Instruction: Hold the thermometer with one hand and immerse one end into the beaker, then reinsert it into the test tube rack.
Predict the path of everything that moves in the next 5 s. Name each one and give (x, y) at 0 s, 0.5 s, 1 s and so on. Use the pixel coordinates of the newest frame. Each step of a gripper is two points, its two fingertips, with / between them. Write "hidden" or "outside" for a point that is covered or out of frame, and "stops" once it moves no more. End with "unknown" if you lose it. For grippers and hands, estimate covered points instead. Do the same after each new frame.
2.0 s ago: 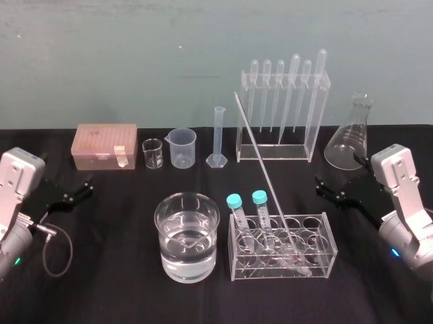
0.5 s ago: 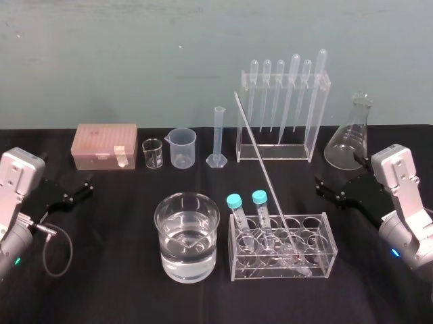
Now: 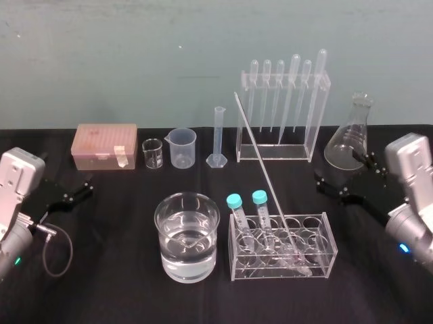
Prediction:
glass thermometer: (269, 178) (269, 178) (269, 178) (269, 178) (269, 178) (269, 178) (268, 178) (275, 160) (287, 129) (298, 98) (273, 65)
robot's right gripper: (310, 169)/(346, 151) (280, 158)/(308, 141) (238, 150)/(267, 131) (219, 143)/(249, 122) (219, 144)/(248, 123) (224, 140)/(243, 126) (233, 135)/(238, 131) (238, 130)/(240, 128) (267, 102)/(270, 100) (293, 76)/(296, 75) outside

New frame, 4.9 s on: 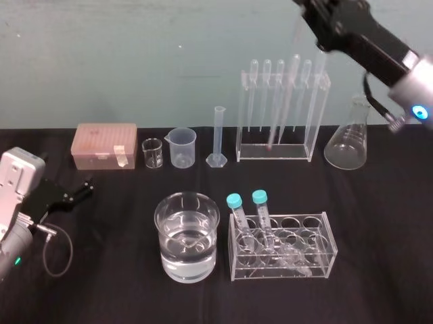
glass thermometer: (292, 57) (194, 98) (178, 159) (179, 174) (180, 180) stops
robot's right gripper: outside (171, 40)/(173, 38) (153, 117)/(155, 115) (155, 137)/(157, 135) (155, 141)/(156, 139) (156, 142)/(157, 139) (156, 141)/(158, 139) (156, 141)/(158, 138) (156, 142)/(157, 140) stops

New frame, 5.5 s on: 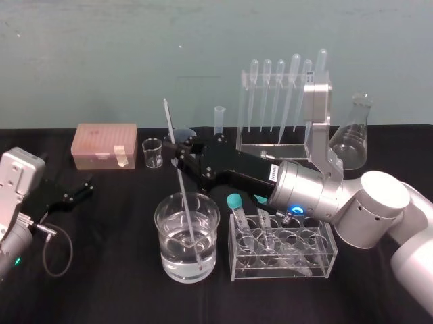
glass thermometer: (182, 184) (183, 184) (183, 184) (183, 184) (183, 184) (182, 183) (200, 147) (246, 63) (304, 79) (309, 116) (298, 142)
robot's right gripper: (156, 146)/(158, 143) (157, 146)/(159, 144) (158, 145)/(159, 143) (157, 145)/(158, 143) (157, 146)/(159, 143) (157, 146)/(158, 143) (156, 118)/(157, 115) outside (306, 23)/(308, 22) (297, 75)/(299, 73) (286, 94)/(288, 92)

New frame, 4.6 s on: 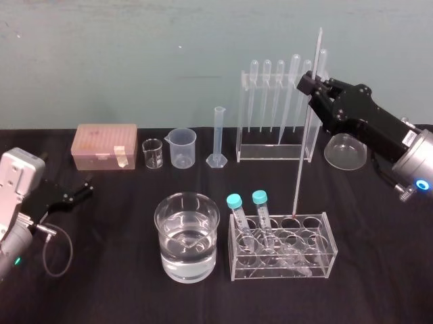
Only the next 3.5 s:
glass thermometer: (307, 124) (295, 147) (286, 168) (286, 173) (284, 174) (276, 174) stops
robot's right gripper: (295, 78)/(297, 76) (283, 97)/(285, 96) (270, 121)/(272, 119) (267, 127)/(269, 126) (265, 128)/(270, 124) (257, 131)/(274, 118) (315, 117)/(351, 108) (326, 167)/(363, 156)

